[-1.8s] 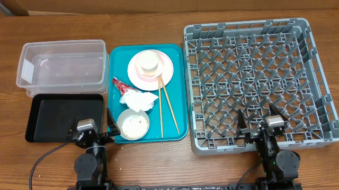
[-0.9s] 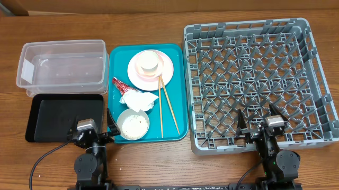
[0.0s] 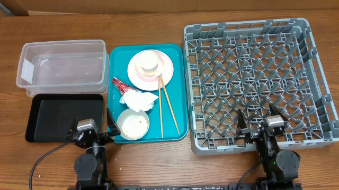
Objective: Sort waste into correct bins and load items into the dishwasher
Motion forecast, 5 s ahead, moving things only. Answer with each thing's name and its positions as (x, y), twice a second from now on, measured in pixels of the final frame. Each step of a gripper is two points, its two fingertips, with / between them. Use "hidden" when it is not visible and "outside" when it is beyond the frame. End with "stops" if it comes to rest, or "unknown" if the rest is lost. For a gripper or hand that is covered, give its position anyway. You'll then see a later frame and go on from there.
crumpled white napkin: (139, 100) (139, 100) (139, 100) (139, 100) (139, 100) (139, 100) (139, 100) (139, 100) (140, 101) (141, 100) (128, 93)
robot's left gripper: (79, 115)/(107, 109) (79, 115)/(107, 109) (79, 115)/(107, 109) (79, 115)/(107, 109) (86, 113)/(115, 110) (91, 103)/(121, 101) (118, 96)/(135, 91) (122, 99)/(143, 93) (125, 105)/(144, 100) (135, 101)/(137, 101) (139, 86)/(139, 86)

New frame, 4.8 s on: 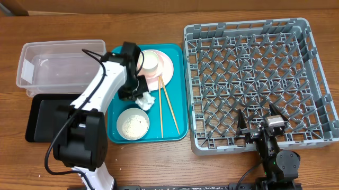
crumpled white napkin: (142, 99) (107, 84) (71, 69) (71, 75) (72, 79) (75, 79) (72, 78) stops
robot's left gripper: (140, 97)/(140, 97) (114, 66)/(115, 66) (65, 69)/(65, 69) (64, 79)/(64, 78) (64, 80)/(66, 78) (53, 75)/(67, 61) (99, 75)/(100, 75) (124, 94)/(134, 90) (124, 99)/(134, 95) (127, 97)/(133, 94) (130, 98)/(130, 98)

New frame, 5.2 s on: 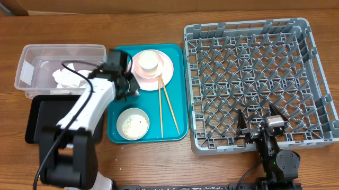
red snack wrapper: (127, 87) hidden (92, 74) (91, 72) stops
robot's left gripper: (130, 89)/(130, 89) (97, 62)/(97, 62) (82, 75)/(91, 68) (88, 71)/(99, 63) (143, 106)/(155, 105) (152, 121)/(162, 123) (151, 126)/(161, 128) (150, 125)/(160, 126) (144, 122)/(155, 123) (141, 120)/(152, 121) (134, 118)/(145, 118)

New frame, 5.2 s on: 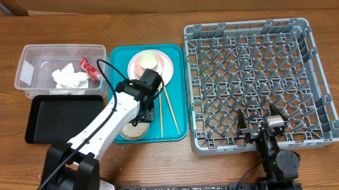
grey bowl: (133, 124) (133, 124) (133, 124) (133, 124) (133, 124) (130, 116) (127, 109) (105, 103) (71, 98) (68, 101) (65, 103)
white rice: (135, 127) (135, 127) (135, 127) (135, 127) (135, 127) (131, 119) (127, 111) (105, 106) (69, 102) (70, 116) (70, 125)
robot's left gripper: (132, 118)/(143, 118) (132, 118)/(142, 118) (133, 118)/(143, 118) (139, 114)/(149, 114) (144, 121)/(152, 121) (150, 125)/(151, 125) (150, 111)/(150, 111) (114, 97)/(114, 97) (77, 85)/(77, 85) (73, 92)/(73, 92) (57, 101)/(57, 101)

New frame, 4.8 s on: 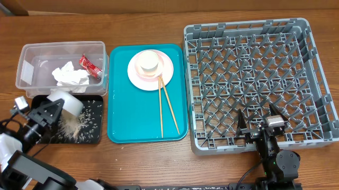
grey bowl: (66, 103) (64, 103) (63, 102) (64, 103) (66, 103) (68, 104) (101, 100) (121, 108) (127, 114) (128, 113) (129, 112)
white rice: (70, 125) (69, 126) (67, 128) (67, 128) (66, 128) (66, 127) stops
robot's left gripper: (62, 100)/(62, 100) (57, 100)/(57, 100) (58, 101)/(58, 101) (58, 100)/(58, 100) (59, 100)/(59, 100) (64, 100)/(64, 100) (107, 89)/(107, 89) (140, 105)/(140, 105) (142, 115)/(142, 115) (144, 113)/(144, 113) (140, 114)/(150, 113)

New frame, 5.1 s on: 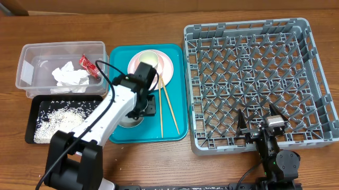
wooden chopstick: (160, 107) (160, 107) (160, 107) (160, 107) (160, 107) (160, 107) (160, 107) (160, 107) (161, 106) (174, 98) (202, 80)
wooden chopstick: (170, 105) (170, 105) (170, 105) (170, 105) (170, 105) (170, 105) (170, 105) (172, 105) (180, 103) stops
robot's left gripper: (138, 113)/(149, 112) (140, 97)/(156, 96) (135, 83)/(161, 83) (120, 80)/(148, 78) (91, 73)/(112, 59) (83, 78)/(100, 61) (73, 82)/(93, 65) stops
robot's right gripper: (240, 110)/(269, 104) (244, 108)/(275, 103) (234, 110)/(261, 98) (231, 74)/(258, 69) (199, 68)/(209, 69) (163, 86)/(171, 85) (159, 95)/(166, 94) (160, 102)/(166, 101) (159, 104)/(160, 104) (176, 88)/(177, 88) (204, 73)/(205, 73)

